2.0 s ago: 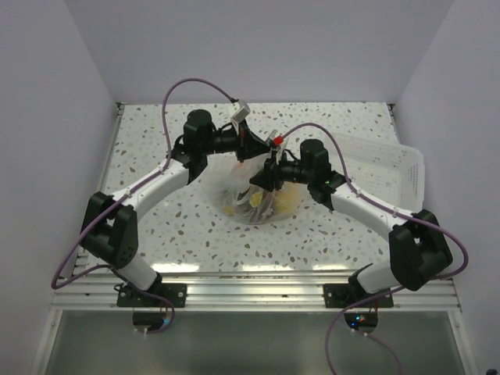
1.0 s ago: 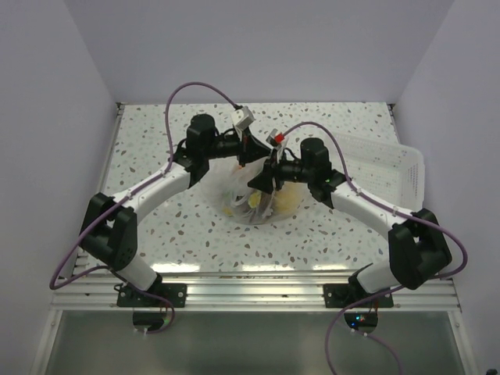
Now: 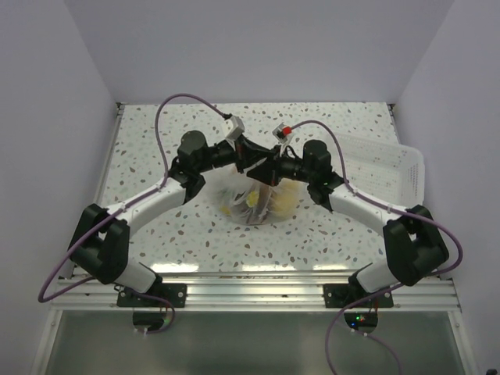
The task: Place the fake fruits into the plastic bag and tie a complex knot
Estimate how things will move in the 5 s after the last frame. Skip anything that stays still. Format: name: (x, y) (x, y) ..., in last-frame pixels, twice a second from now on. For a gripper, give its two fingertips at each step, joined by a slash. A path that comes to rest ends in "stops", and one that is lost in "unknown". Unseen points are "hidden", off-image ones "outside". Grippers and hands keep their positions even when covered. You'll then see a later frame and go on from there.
robot's left gripper: (271, 153)/(271, 153) (246, 124)/(254, 140) (245, 133)/(249, 145) (239, 149)/(239, 149) (247, 185)/(247, 185) (257, 181)/(257, 181) (248, 176)/(248, 176) (250, 181)/(250, 181) (248, 178)/(248, 178) (245, 170)/(245, 170) (249, 185)/(249, 186)
robot's right gripper: (247, 173)/(247, 173) (248, 173)/(248, 172) (247, 173)/(247, 173) (249, 169)/(249, 168) (250, 174)/(250, 174) (254, 175)/(255, 174) (259, 178)/(264, 173) (256, 180)/(259, 178) (251, 177)/(252, 176) (253, 183)/(253, 183) (252, 176)/(252, 176)

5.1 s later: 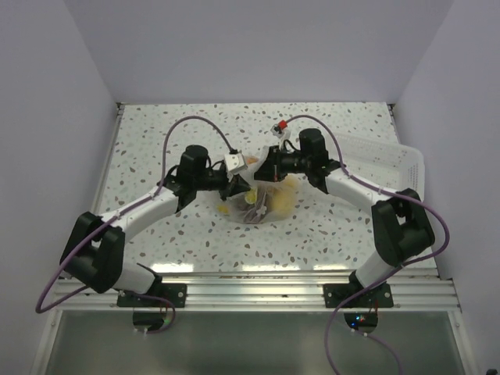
robot's left gripper: (250, 187)/(250, 188) (250, 174)/(250, 174) (249, 178)/(249, 178) (252, 183)/(253, 183) (253, 175)/(253, 175) (255, 182)/(255, 182) (255, 168)/(255, 168) (248, 173)/(248, 173) (256, 182)/(256, 182) (259, 169)/(259, 169) (253, 171)/(253, 171)
robot's right gripper: (251, 176)/(251, 176) (255, 185)/(255, 185) (255, 185)/(255, 185) (253, 179)/(253, 179) (256, 186)/(256, 186) (255, 185)/(255, 185) (257, 188)/(258, 188) (256, 178)/(256, 178) (255, 176)/(255, 176) (257, 179)/(257, 179) (258, 183)/(258, 183)

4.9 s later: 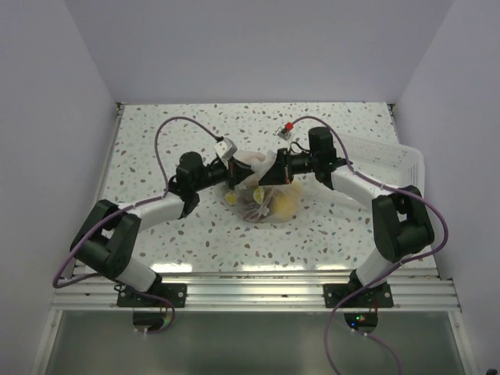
clear plastic bag of fake fruits: (260, 187) (261, 189) (262, 189) (266, 191) (269, 191) (268, 193) (267, 192) (265, 191) stops
robot's left gripper: (255, 169)/(255, 169) (256, 185)/(256, 185) (264, 178)/(264, 178) (267, 177)/(268, 177) (269, 176)/(269, 176) (270, 183)/(271, 183) (276, 194)/(276, 194) (274, 178)/(274, 178) (266, 174)/(267, 174) (267, 181)/(267, 181) (266, 183)/(266, 183)
robot's right gripper: (258, 183)/(258, 183) (258, 183)/(258, 183) (261, 185)/(261, 185) (264, 189)/(265, 184) (296, 164)/(298, 160) (281, 183)/(282, 181) (280, 196)/(278, 191) (272, 186)/(268, 180) (262, 187)/(260, 184) (267, 190)/(272, 187) (285, 180)/(295, 165)

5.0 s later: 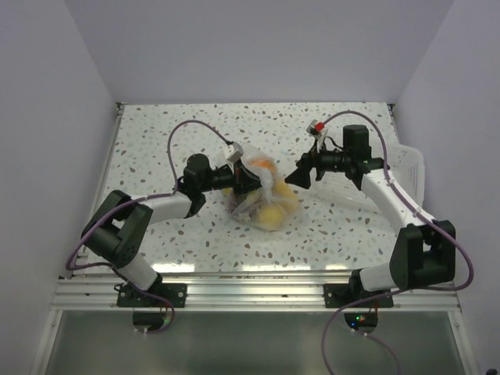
clear plastic bag of fake fruits: (262, 191) (262, 191) (263, 194) (264, 201) (266, 204) stops
robot's left gripper: (266, 183)/(266, 183) (266, 183)/(266, 183) (268, 186)/(268, 186) (271, 189)/(271, 190) (266, 201)/(266, 202) (265, 198)/(265, 198) (264, 198)/(264, 198) (267, 192)/(267, 192) stops
robot's right gripper: (285, 180)/(296, 165) (271, 192)/(275, 184) (257, 189)/(263, 176) (257, 196)/(261, 181) (268, 196)/(270, 180) (281, 196)/(282, 183) (267, 185)/(268, 184) (267, 182)/(267, 182) (269, 181)/(273, 176) (265, 201)/(265, 199) (267, 205)/(267, 195)

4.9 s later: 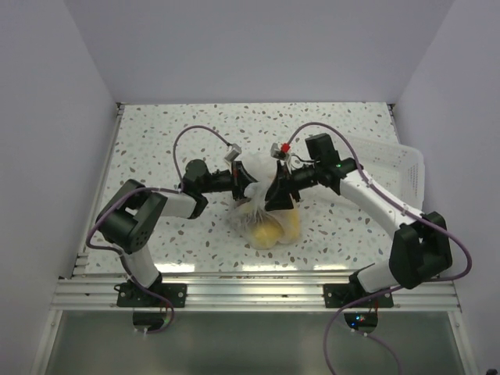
robot's left gripper: (268, 190)/(268, 190) (265, 194)/(265, 194) (263, 198)/(263, 198) (263, 198)/(263, 198) (267, 200)/(267, 200) (273, 200)/(273, 200) (272, 198)/(272, 198) (272, 196)/(272, 196) (272, 193)/(272, 193) (274, 188)/(274, 188) (275, 186)/(275, 186)
robot's right gripper: (265, 207)/(265, 198) (281, 190)/(282, 187) (267, 194)/(268, 192) (269, 193)/(270, 190) (263, 203)/(264, 192) (257, 201)/(258, 189) (274, 187)/(277, 177) (276, 192)/(278, 185) (261, 197)/(264, 187) (252, 194)/(256, 185) (269, 178)/(276, 169)

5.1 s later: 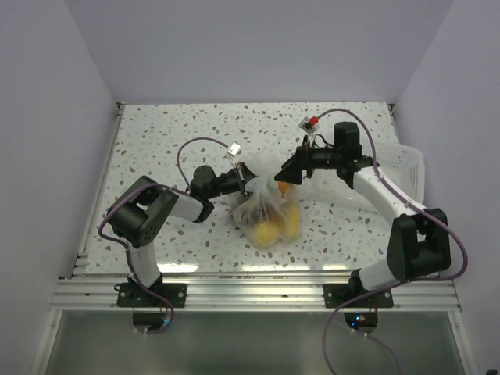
robot's right gripper: (274, 178)/(281, 168) (271, 196)/(275, 191) (281, 184)/(283, 183) (286, 180)/(288, 178) (274, 191)/(277, 185) (265, 189)/(268, 183) (271, 192)/(274, 186) (276, 191)/(278, 186) (276, 186)/(276, 186) (277, 188)/(277, 188) (276, 189)/(278, 184)

